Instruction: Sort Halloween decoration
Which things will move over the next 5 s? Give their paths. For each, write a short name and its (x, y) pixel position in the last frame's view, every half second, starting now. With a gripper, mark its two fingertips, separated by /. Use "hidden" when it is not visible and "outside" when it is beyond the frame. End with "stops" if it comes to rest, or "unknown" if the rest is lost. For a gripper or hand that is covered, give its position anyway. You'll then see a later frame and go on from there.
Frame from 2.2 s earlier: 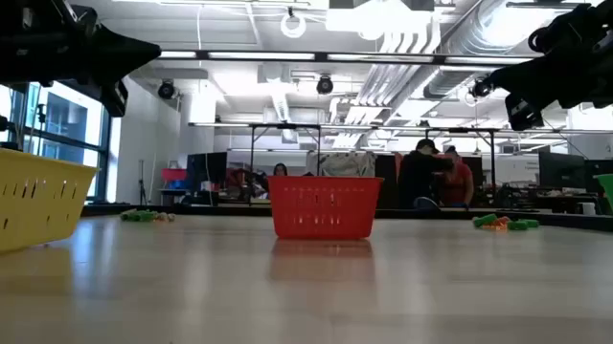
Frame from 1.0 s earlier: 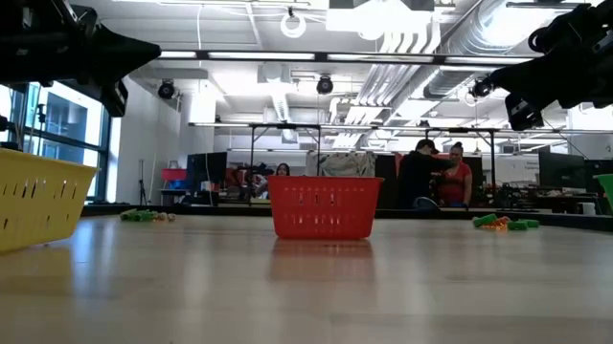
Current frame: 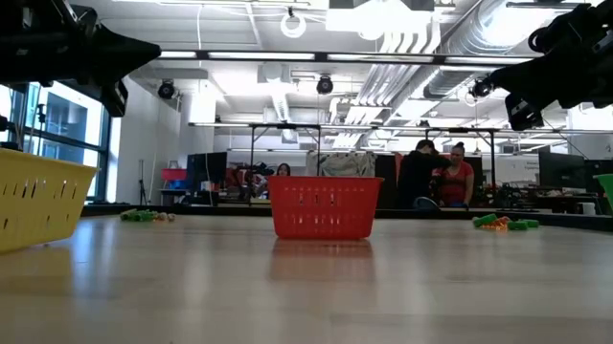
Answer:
green witch finger: (485, 220) (485, 220) (485, 220) (485, 220) (485, 220) (485, 220) (485, 220) (485, 220) (485, 220) (474, 213) (419, 153)
robot's right gripper: (492, 81)/(491, 81) (492, 81)/(491, 81) (492, 81)/(491, 81) outside (457, 58)/(457, 58) (466, 162)/(468, 162) (485, 214)/(490, 211) (474, 214)/(476, 212) (482, 227)/(481, 224) (478, 220)/(478, 220) (391, 139)/(391, 139)

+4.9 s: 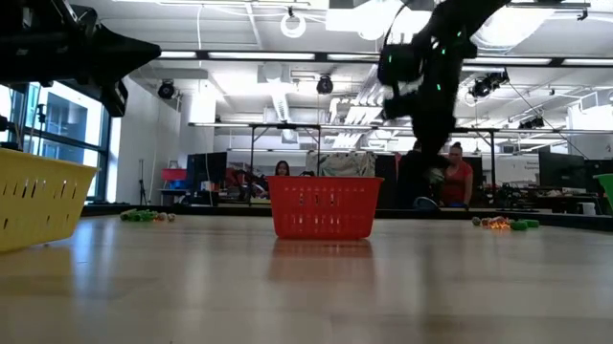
green witch finger: (433, 174) (365, 67) (347, 30) (346, 27) (346, 19) (339, 75) (326, 170) (315, 222) stops
robot's right gripper: (418, 167)/(418, 168) (359, 59)/(359, 59) (344, 19)/(344, 20) (344, 18)/(344, 18) (346, 14)/(346, 14) (331, 62)/(331, 63) (322, 169)/(320, 171) (317, 164)/(312, 170) (357, 112)/(350, 120) (429, 129)/(432, 141) (398, 83)/(401, 104)

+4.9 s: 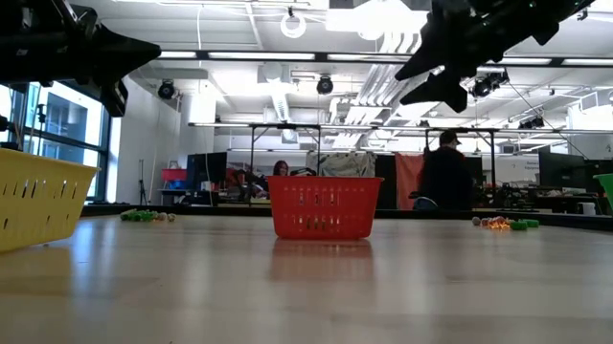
green witch finger: (144, 216) (144, 216) (144, 216) (144, 216) (144, 216) (146, 216) (159, 217) (164, 218) (164, 218) (164, 218) (180, 177)
robot's left gripper: (162, 52)/(162, 52) (166, 47)/(166, 46) (186, 90)/(195, 78) (132, 185)/(144, 184) (139, 211)/(143, 216) (140, 220)/(141, 222) (138, 202)/(138, 202) (191, 129)/(191, 129) (160, 182)/(164, 181) (156, 213)/(164, 216) (160, 222)/(160, 222)
robot's right gripper: (397, 81)/(401, 103) (394, 78)/(399, 100) (394, 78)/(398, 100) (395, 80)/(399, 101) (394, 83)/(400, 103) (393, 86)/(400, 105) (393, 87)/(400, 105) (382, 65)/(388, 86) stops

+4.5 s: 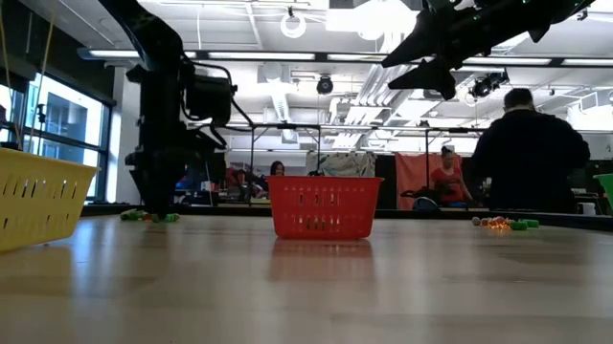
green witch finger: (164, 218) (180, 177) (197, 137) hidden hidden (326, 94) (322, 123) (315, 171) (308, 220) stops
robot's left gripper: (156, 213)/(164, 216) (160, 222)/(160, 222) (186, 155)/(186, 155) outside outside (317, 47)/(317, 46) (324, 178)/(324, 177) (324, 198)/(323, 197) (318, 199)/(316, 195) (309, 52)/(310, 35) outside
robot's right gripper: (382, 67)/(389, 87) (383, 69)/(390, 89) (382, 66)/(389, 87) outside/(372, 4) outside outside outside outside outside/(372, 2) outside outside/(359, 2)

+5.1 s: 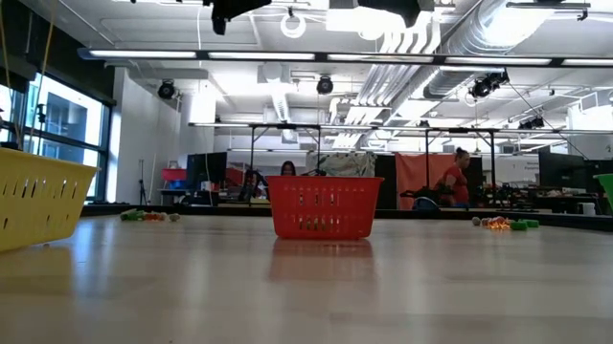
green witch finger: (518, 226) (518, 226) (518, 226) (519, 226) (523, 226) (527, 226) (532, 226) (517, 197) (500, 169) hidden (345, 11)
robot's left gripper: outside (269, 14)/outside (268, 17)/(272, 0) (268, 17)/(272, 1) (268, 17)/(271, 1) (268, 19)/(271, 4) (268, 20)/(271, 4) (268, 20)/(271, 4) (268, 17)/(271, 1) (271, 3)/outside outside
robot's right gripper: outside/(359, 2) (451, 136)/(475, 143) (511, 216)/(548, 221) (512, 228)/(549, 232) (499, 222)/(528, 226) (518, 225)/(541, 227) (520, 226)/(542, 228) (533, 220)/(535, 220) (435, 114)/(435, 114) outside outside

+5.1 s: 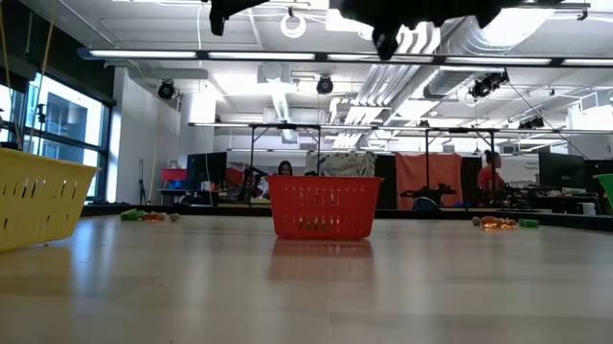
green witch finger: (345, 11) (340, 104) (334, 197) (331, 219) (328, 224) stops
robot's left gripper: outside outside outside outside (267, 5)/outside (266, 13)/outside (266, 14)/outside (174, 138)/(186, 134) (138, 191)/(147, 193) (133, 201)/(139, 202) (126, 217)/(132, 219)
robot's right gripper: (342, 16)/(342, 17) (323, 148)/(323, 149) (327, 206)/(327, 206) (326, 195)/(324, 197) (352, 112)/(345, 122) (367, 17)/(365, 38) outside outside/(359, 14) (359, 8)/(359, 25) (360, 16)/(361, 35) (360, 18)/(361, 36)

